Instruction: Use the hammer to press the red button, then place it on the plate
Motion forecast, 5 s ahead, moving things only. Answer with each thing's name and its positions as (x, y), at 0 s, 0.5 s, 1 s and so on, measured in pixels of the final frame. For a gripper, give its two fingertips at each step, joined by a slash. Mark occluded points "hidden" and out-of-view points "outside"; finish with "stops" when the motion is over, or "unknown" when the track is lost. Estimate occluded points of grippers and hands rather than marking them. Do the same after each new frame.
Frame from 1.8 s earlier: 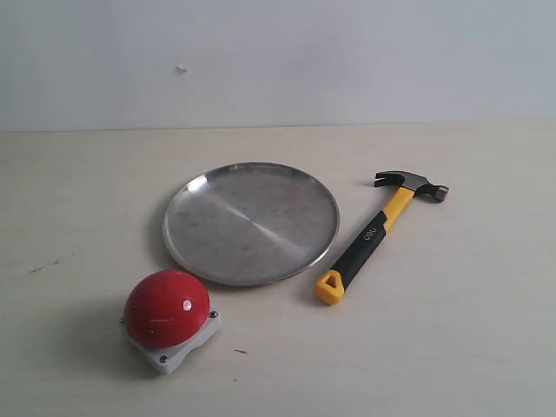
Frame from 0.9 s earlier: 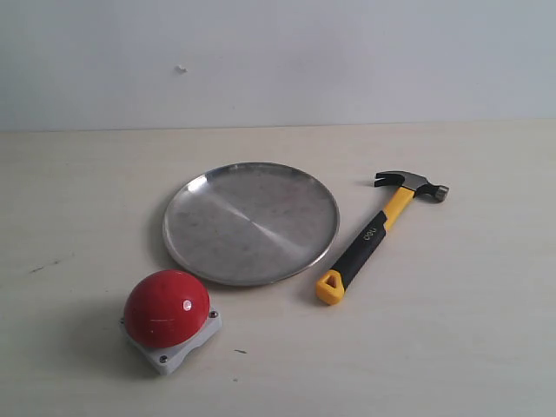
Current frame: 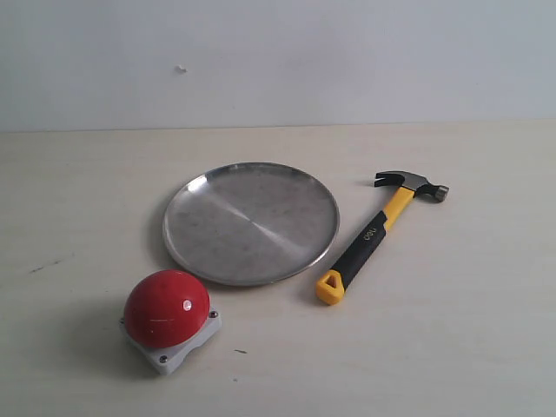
robot's right gripper: outside outside outside outside outside (409, 177)/(448, 188) (360, 185)/(405, 207) (344, 180)/(384, 209) (344, 174)/(382, 203) (376, 181)/(413, 214) (380, 169)/(417, 199)

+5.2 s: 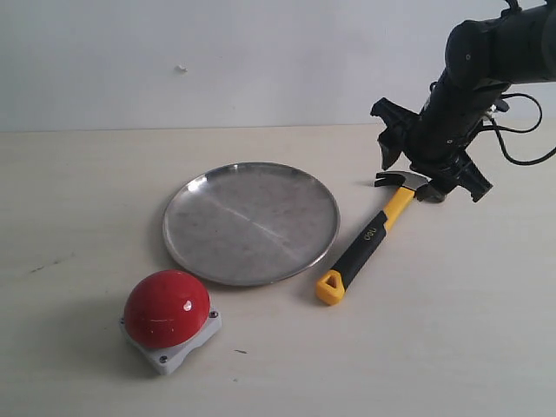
robot's right gripper: (387, 167)/(422, 198) (394, 165)/(429, 192) (386, 185)/(420, 210) (389, 190)/(424, 213) (380, 195)/(414, 219) (379, 192)/(413, 216) (388, 198)/(423, 221) (390, 200)/(424, 221) (389, 200)/(421, 220) (393, 203)/(411, 213) (392, 202)/(411, 212)

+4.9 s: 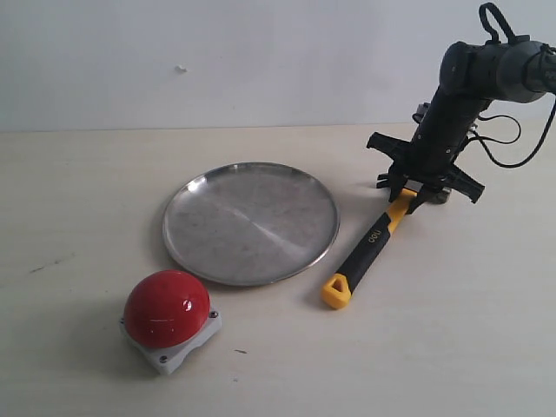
yellow and black claw hammer: (384, 230) (381, 221) (381, 219) (401, 227) (421, 236) (436, 239) (433, 236) (331, 239) (267, 250) stops
robot's right gripper: (392, 203)/(411, 213) (389, 194)/(408, 204) (389, 192)/(407, 203) (390, 197)/(410, 204) (393, 206)/(414, 209) (400, 210)/(420, 210) (400, 179)/(421, 181) (325, 149)/(341, 159) (258, 157)/(272, 167) stops

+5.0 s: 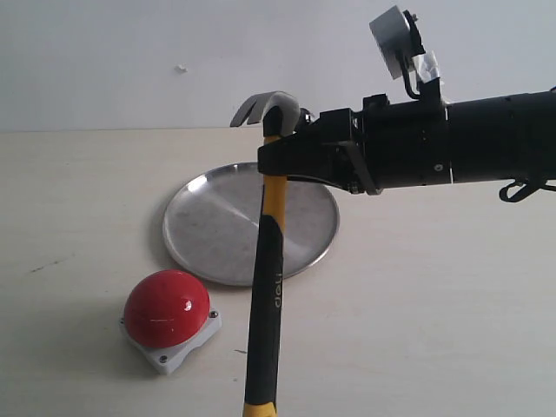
yellow and black claw hammer: (269, 248) (268, 247) (282, 237) (300, 224) (320, 187) (252, 158) (211, 162) (188, 188) (165, 214) (160, 219) (164, 221)
robot's right gripper: (257, 159)/(272, 166) (261, 161)/(277, 170) (255, 157)/(270, 168) (286, 156)/(306, 163) (311, 108)/(336, 116) (271, 59)/(293, 77) (237, 40)/(255, 65) (220, 107)/(228, 132) (215, 136)/(224, 158) stops

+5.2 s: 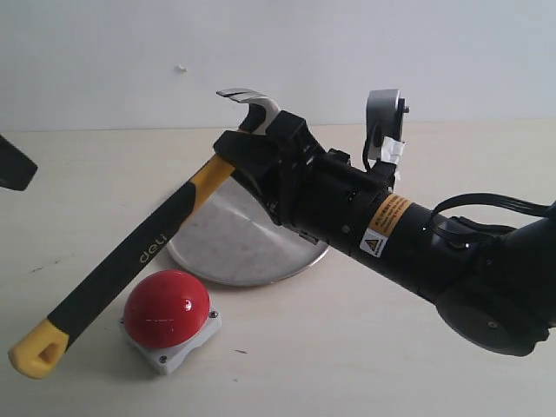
yellow and black claw hammer: (167, 222) (159, 209) (158, 209) (158, 208) (157, 204) (149, 172) (139, 137) (120, 147) (78, 275) (64, 274) (69, 271)
robot's left gripper: (3, 172)/(29, 180) (69, 209)/(95, 237) (108, 258)/(133, 293) (103, 275)/(130, 309) (121, 269)/(134, 283) (118, 237)/(131, 251) (112, 212)/(126, 226) (58, 212)/(78, 222) (12, 364)/(30, 380) outside/(8, 370) outside/(9, 368)
robot's right gripper: (218, 139)/(228, 160) (210, 125)/(221, 147) (210, 127)/(221, 149) (210, 127)/(221, 149) (212, 128)/(223, 150) (211, 122)/(229, 162) (208, 118)/(230, 163) (367, 153)/(367, 153) (409, 197)/(409, 197) stops

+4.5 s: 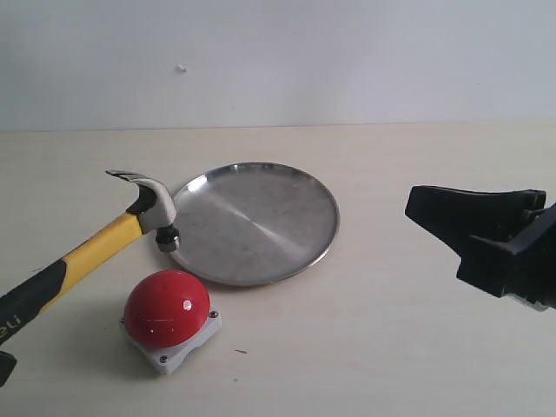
yellow and black claw hammer: (63, 275) (69, 272) (69, 264) (73, 282) (98, 258) (144, 159) (190, 60) (171, 44) (123, 57) (165, 25) (228, 54)
red dome button on grey base: (169, 321) (169, 321) (169, 321) (148, 320) (130, 319) (126, 318) (122, 317) stops
robot's left gripper: outside/(13, 373) outside/(9, 371) outside outside (34, 257)/(51, 272) (213, 171)/(229, 164) (198, 94)/(217, 93) (198, 104)/(212, 102) (133, 102)/(151, 96) (182, 70)/(199, 62) (237, 103)/(248, 95)
robot's right gripper: (409, 199)/(409, 199) (409, 200)/(410, 200) (410, 203)/(410, 203) (410, 206)/(411, 206) (412, 214)/(412, 214) (411, 212)/(412, 212) (412, 217)/(413, 217) (418, 237)/(419, 237) (423, 248)/(423, 248) stops

